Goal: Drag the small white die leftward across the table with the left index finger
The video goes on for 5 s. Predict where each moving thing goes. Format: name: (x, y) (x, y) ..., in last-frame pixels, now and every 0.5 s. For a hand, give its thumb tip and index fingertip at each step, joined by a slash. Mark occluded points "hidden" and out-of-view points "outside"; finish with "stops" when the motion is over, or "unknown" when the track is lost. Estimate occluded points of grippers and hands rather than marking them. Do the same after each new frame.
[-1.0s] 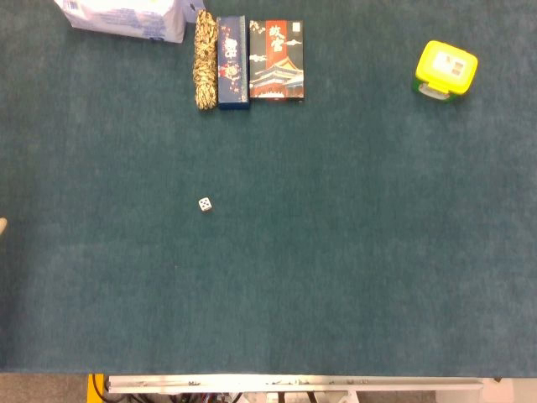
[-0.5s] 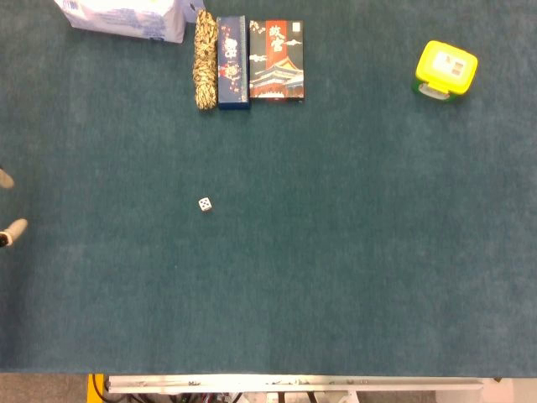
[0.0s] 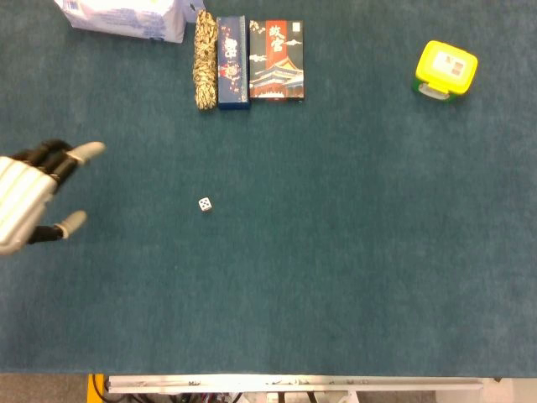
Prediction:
small white die: (205, 204) (205, 204) (205, 204) (205, 204) (205, 204) (205, 204) (205, 204) (204, 204) (200, 205) (195, 207) (189, 210)
left robot hand: (83, 214)/(103, 147) (119, 224)/(164, 181) (139, 218)/(179, 195) (161, 216)/(204, 194) (176, 215)/(216, 197) (182, 218)/(220, 202) (186, 218)/(223, 202) (187, 215)/(222, 199) (177, 216)/(210, 201) (172, 216)/(202, 201) (163, 221)/(193, 204)

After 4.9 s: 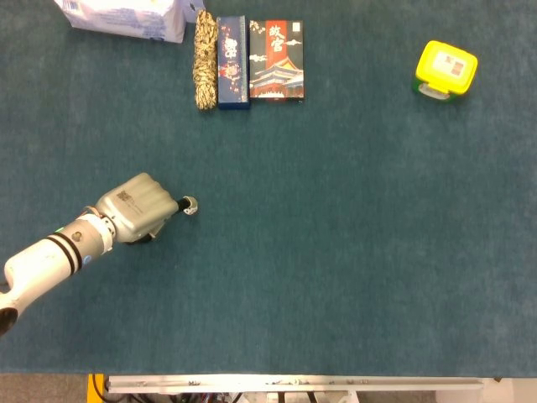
small white die: (190, 209) (185, 212) (185, 212) (185, 212) (185, 212) (183, 211) (180, 207) (178, 204) (176, 199) stops
left robot hand: (164, 220)/(195, 204) (155, 223)/(185, 206) (162, 229)/(192, 214) (168, 233)/(198, 219) (170, 233)/(198, 219) (164, 231)/(192, 218) (157, 228)/(185, 214) (155, 223)/(182, 208) (153, 219)/(180, 203) (141, 227)/(175, 205) (121, 233)/(146, 216)

